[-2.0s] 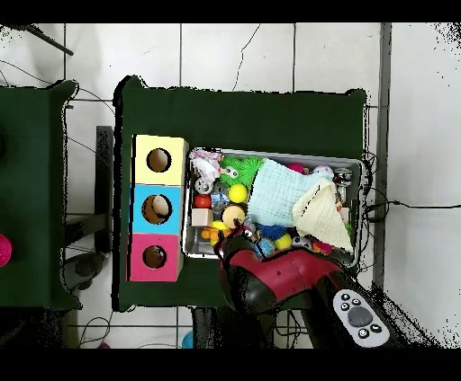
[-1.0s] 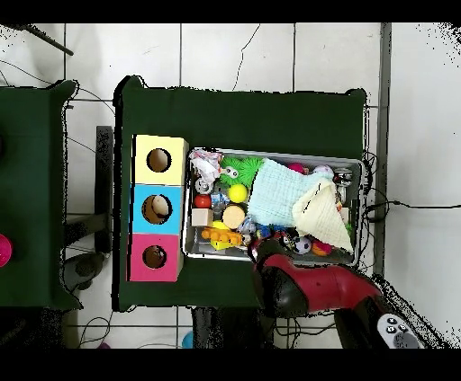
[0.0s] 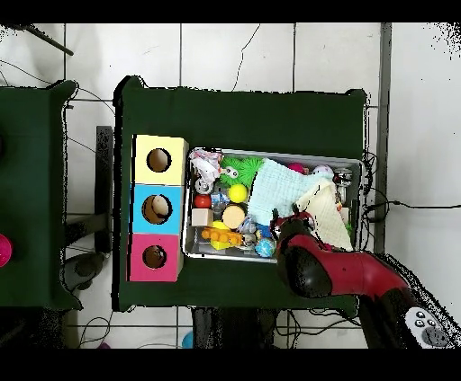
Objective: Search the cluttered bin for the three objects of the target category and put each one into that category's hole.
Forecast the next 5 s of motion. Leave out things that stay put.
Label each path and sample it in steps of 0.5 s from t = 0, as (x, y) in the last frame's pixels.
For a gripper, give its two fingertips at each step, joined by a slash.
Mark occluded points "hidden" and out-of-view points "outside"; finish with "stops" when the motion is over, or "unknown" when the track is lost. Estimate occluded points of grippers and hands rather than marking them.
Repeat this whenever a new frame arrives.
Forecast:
light blue cloth: (282, 196) (282, 196) (283, 196) (285, 193) (286, 193) (300, 197) (324, 205) (338, 210) (337, 210) (327, 204) (319, 199)
cream cloth: (323, 215) (323, 215) (323, 214) (321, 213) (323, 213) (332, 215) (348, 217) (357, 218) (356, 219) (348, 219) (340, 222)
gripper: (279, 206)/(293, 201) (282, 196)/(296, 192) (282, 196)/(295, 192) (283, 188)/(289, 186) (287, 187)/(287, 187) (309, 197)/(309, 197) (339, 209)/(339, 209) (349, 214)/(349, 214) (346, 221)/(350, 220) (340, 224)/(356, 222) (320, 222)/(335, 219)

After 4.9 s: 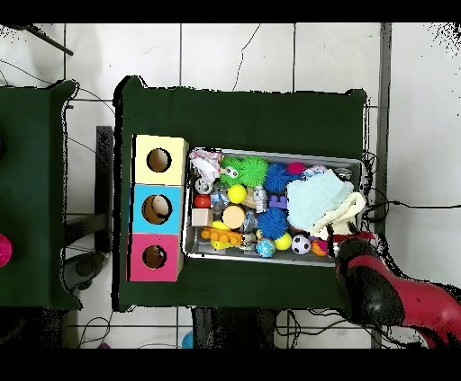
gripper: (335, 224)/(350, 222) (304, 222)/(319, 217) (284, 235)/(297, 231) (267, 252)/(280, 249) (256, 259)/(269, 256) (237, 273)/(250, 269) (223, 290)/(237, 287) (221, 293)/(235, 290) (220, 294)/(234, 292) (220, 289)/(234, 286) (218, 288)/(232, 286)

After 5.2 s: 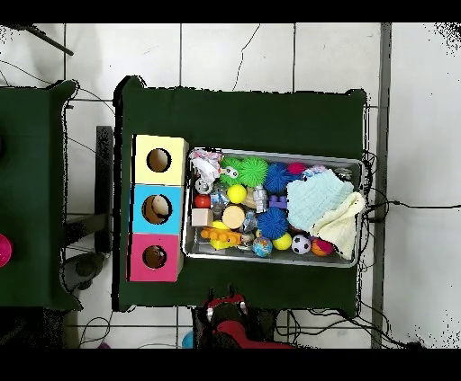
gripper: (217, 287)/(230, 285) (216, 283)/(229, 279) (221, 273)/(234, 270) (226, 266)/(240, 263) (228, 263)/(241, 260) (228, 263)/(241, 260) (228, 263)/(241, 261) (228, 263)/(241, 261) (232, 264)/(245, 262) (236, 265)/(250, 263) (232, 260)/(246, 258)

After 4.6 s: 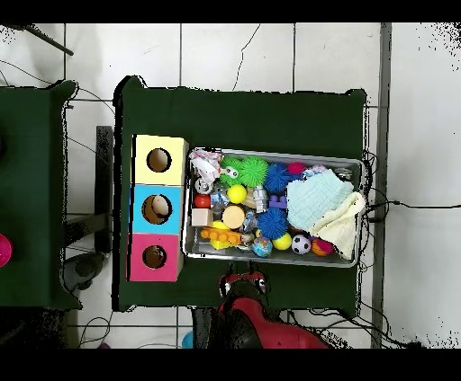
long orange toy brick: (221, 236) (221, 236) (221, 236) (220, 235) (218, 234) (214, 232) (215, 232) (215, 230) stops
wooden cylinder: (233, 216) (233, 216) (233, 216) (233, 216) (234, 215) (234, 210) stops
gripper: (236, 263)/(251, 261) (229, 258)/(244, 256) (224, 253)/(238, 251) (219, 254)/(233, 251) (217, 243)/(230, 241) (217, 239)/(230, 237) (217, 240)/(230, 238) (217, 237)/(230, 235) (217, 233)/(230, 230) (218, 233)/(229, 230) (221, 232)/(232, 230)

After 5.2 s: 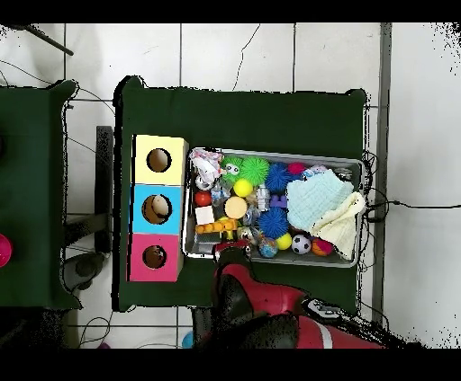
yellow toy block: (228, 234) (240, 234) (240, 234) (240, 234) (240, 234) (240, 234) (240, 234) (240, 234) hidden hidden hidden
crumpled patterned wrapper: (248, 237) (256, 230) (256, 229) (256, 229) (256, 229) (256, 229) hidden hidden hidden hidden hidden
gripper: (229, 231)/(234, 230) (254, 228)/(254, 228) (268, 225)/(268, 225) (259, 225)/(273, 223) (254, 225)/(269, 224) (250, 216)/(265, 214) (253, 203)/(268, 200) (253, 182)/(269, 180) (226, 159)/(243, 155) (211, 153)/(228, 149) (221, 157)/(237, 154)

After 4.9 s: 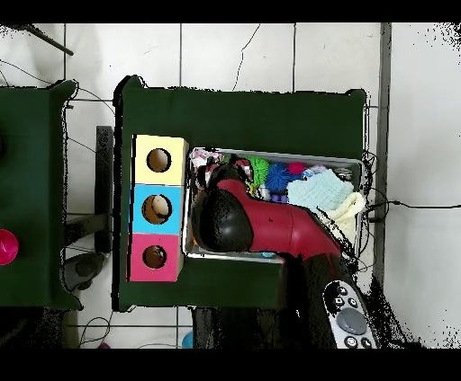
gripper: (219, 156)/(235, 153) (229, 155)/(245, 152) (227, 157)/(243, 154) (218, 151)/(233, 148) (220, 140)/(235, 138) (227, 138)/(243, 136) (224, 143)/(238, 142) (221, 143)/(235, 142) (221, 143)/(235, 142) (220, 146)/(234, 145) (215, 150)/(229, 150)

